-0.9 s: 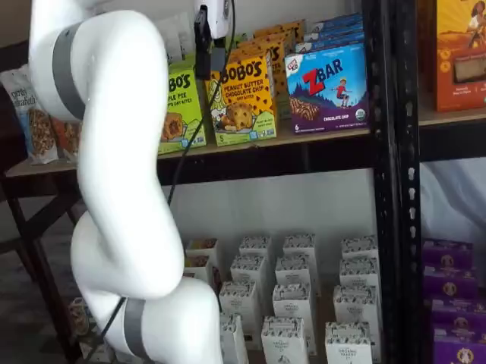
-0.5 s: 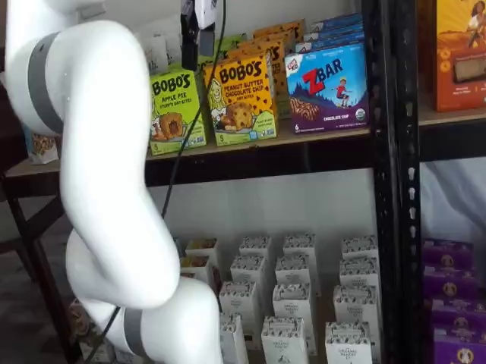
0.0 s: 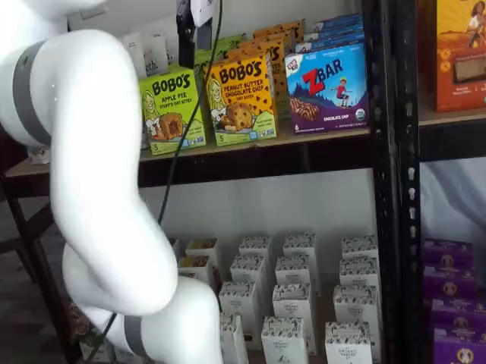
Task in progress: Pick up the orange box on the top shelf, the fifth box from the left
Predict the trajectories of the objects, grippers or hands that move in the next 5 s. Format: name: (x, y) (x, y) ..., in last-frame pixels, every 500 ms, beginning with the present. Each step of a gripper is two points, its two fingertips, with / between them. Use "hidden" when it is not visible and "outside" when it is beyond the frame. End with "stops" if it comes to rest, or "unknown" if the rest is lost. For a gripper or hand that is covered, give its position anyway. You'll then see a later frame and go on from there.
gripper: (188, 64)/(204, 48) (203, 71)/(217, 47) (223, 70)/(235, 43) (236, 68)/(246, 41) (243, 73)/(253, 51) (249, 80)/(258, 60) (247, 84)/(257, 67) (247, 83)/(254, 71) stops

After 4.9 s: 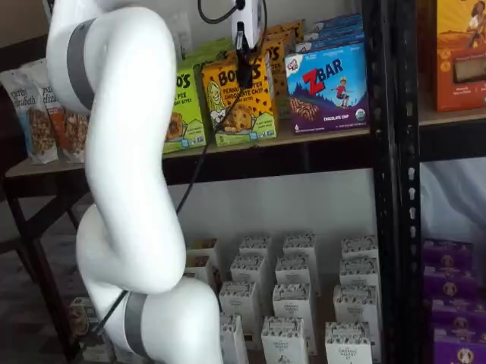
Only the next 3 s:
orange Bobo's peanut butter chocolate chip box: (240, 99) (239, 100) (237, 100) (233, 104) (224, 112) (216, 121) (210, 127)
gripper: (248, 82)/(253, 73) (247, 83)/(252, 73) (247, 82)/(251, 75) (242, 79)/(247, 72) (231, 81)/(236, 75) (220, 98)/(226, 92) unknown

